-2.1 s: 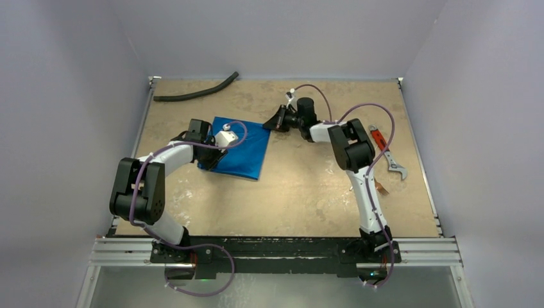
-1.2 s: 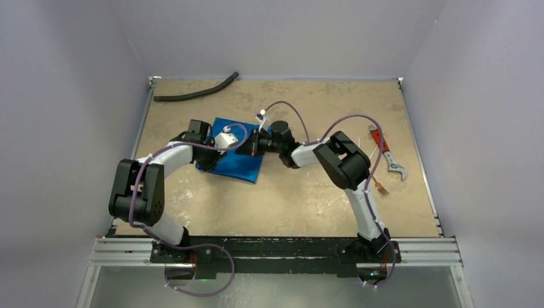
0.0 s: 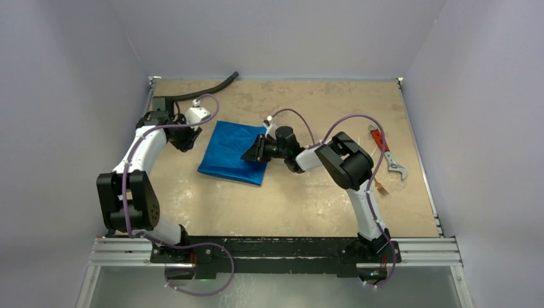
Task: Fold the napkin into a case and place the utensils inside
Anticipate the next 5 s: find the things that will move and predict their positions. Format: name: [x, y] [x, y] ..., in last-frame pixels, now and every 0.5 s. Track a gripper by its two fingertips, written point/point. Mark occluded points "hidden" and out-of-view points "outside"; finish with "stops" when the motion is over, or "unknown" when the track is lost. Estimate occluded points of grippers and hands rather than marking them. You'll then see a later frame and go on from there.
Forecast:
blue cloth napkin: [235, 152] [236, 153] [238, 154] [248, 157] [257, 160] stops
left gripper: [184, 151]/[191, 148] [187, 163]/[194, 160] [191, 175]/[197, 173] [199, 166]/[206, 162] [204, 154]/[212, 150] [213, 147]/[221, 144] [213, 157]/[219, 154] [213, 155]/[218, 153] stops
right gripper: [241, 157]/[244, 160] [254, 144]/[258, 149] [268, 132]/[273, 138] [277, 133]/[284, 140] [282, 122]/[291, 129] [268, 124]/[276, 129] [268, 125]/[275, 130] [268, 126]/[273, 130] [268, 126]/[272, 130] [265, 126]/[271, 130] [263, 126]/[270, 130]

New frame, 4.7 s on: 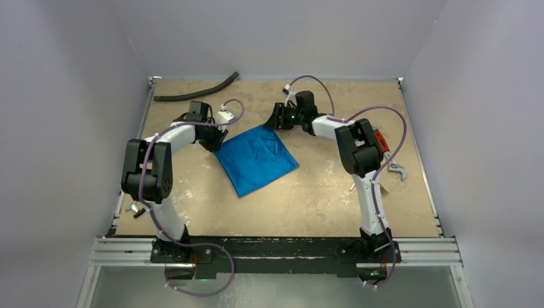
right gripper: [264, 125]/[271, 129] [263, 127]/[269, 131] [262, 128]/[267, 132] [253, 133]/[263, 137] [259, 130]/[268, 135] [261, 129]/[271, 133] [262, 126]/[272, 129] [262, 122]/[273, 125] [267, 124]/[274, 128] [271, 123]/[274, 126] [272, 121]/[275, 125]

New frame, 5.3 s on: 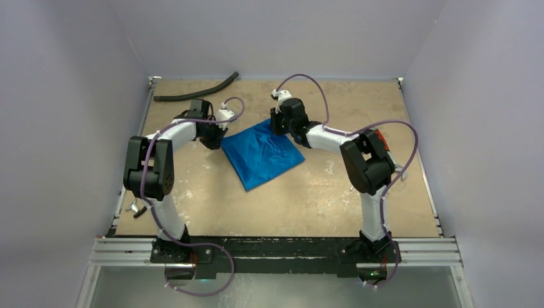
left gripper: [213, 150]/[219, 147] [213, 147]/[219, 144] [212, 144]/[218, 142] [211, 143]/[217, 141] [208, 139]/[214, 137] [209, 136]/[216, 133] [218, 137]/[225, 135] [217, 144]/[223, 142] [215, 151]/[220, 148] [212, 143]/[219, 141] [201, 140]/[208, 138]
right gripper: [272, 131]/[275, 134] [267, 145]/[271, 148] [262, 160]/[265, 163] [256, 174]/[260, 177] [250, 182]/[258, 187] [255, 183]/[265, 189] [284, 166]/[287, 168] [288, 166]/[290, 169] [291, 167]/[294, 169] [269, 153]/[272, 155] [239, 150]/[241, 153]

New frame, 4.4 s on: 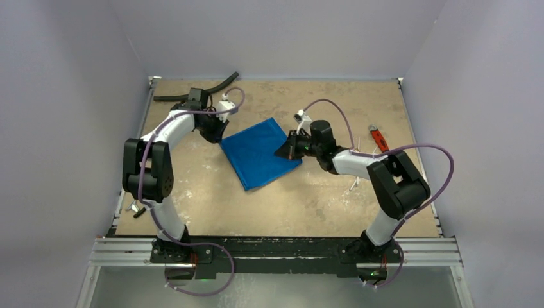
blue cloth napkin: [260, 154] [260, 154] [260, 154] [260, 154] [260, 154] [260, 154] [260, 154] [260, 154] [257, 154] [251, 157] [246, 161]
left gripper: [213, 143]/[220, 141] [202, 141]/[209, 139] [194, 138]/[202, 137] [204, 138]/[211, 136] [219, 141]/[226, 139] [218, 144]/[225, 143] [218, 147]/[224, 145] [214, 139]/[222, 136] [212, 132]/[221, 130] [209, 138]/[218, 136] [199, 147]/[208, 143]
right gripper: [274, 153]/[276, 156] [243, 151]/[246, 153] [220, 149]/[223, 152] [232, 147]/[234, 149] [260, 149]/[263, 151] [278, 162]/[280, 165] [279, 160]/[282, 162] [277, 134]/[284, 139] [265, 121]/[275, 126] [247, 125]/[258, 129] [239, 129]/[250, 134]

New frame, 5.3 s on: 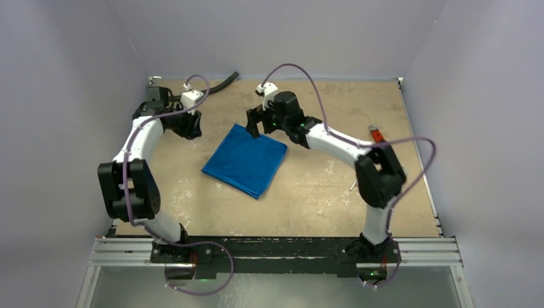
blue cloth napkin: [246, 161] [246, 161] [246, 161] [246, 160] [246, 159] [246, 159] [246, 158] [247, 156] [251, 154] [256, 152] [259, 156]
left gripper: [190, 140]/[201, 134] [190, 148]/[205, 139] [186, 158]/[203, 149] [185, 162]/[204, 154] [185, 169]/[204, 163] [188, 187]/[208, 182] [200, 190]/[212, 183] [209, 180]/[217, 169] [218, 169]/[225, 159] [223, 166]/[227, 158] [225, 164]/[227, 159]
right gripper: [246, 128]/[256, 139] [254, 164]/[267, 180] [243, 197]/[264, 208] [242, 203]/[265, 211] [242, 205]/[266, 210] [241, 199]/[264, 205] [242, 195]/[264, 203] [247, 191]/[261, 196] [253, 185]/[259, 188] [258, 182]/[263, 184] [263, 180]/[267, 182]

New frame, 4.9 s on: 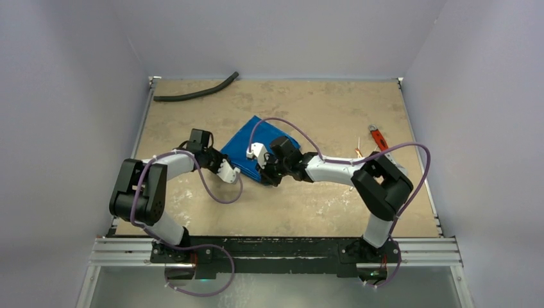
blue cloth napkin: [260, 151] [254, 177] [248, 203] [248, 190] [249, 181] [249, 181] [249, 181] [252, 179] [253, 177] [267, 172] [272, 172]
left gripper: [225, 163]/[228, 158] [222, 167]/[225, 164] [219, 171]/[223, 170] [228, 155]/[233, 153] [234, 143]/[240, 138] [232, 137]/[238, 133] [241, 142]/[248, 140] [238, 143]/[245, 141] [237, 142]/[244, 141] [239, 141]/[245, 139] [231, 154]/[240, 154]
right gripper: [263, 180]/[267, 182] [263, 180]/[267, 182] [264, 180]/[268, 182] [273, 165]/[279, 169] [282, 149]/[289, 155] [281, 160]/[288, 166] [283, 160]/[287, 164] [286, 158]/[289, 162] [286, 157]/[290, 161] [298, 150]/[302, 154] [300, 141]/[306, 147]

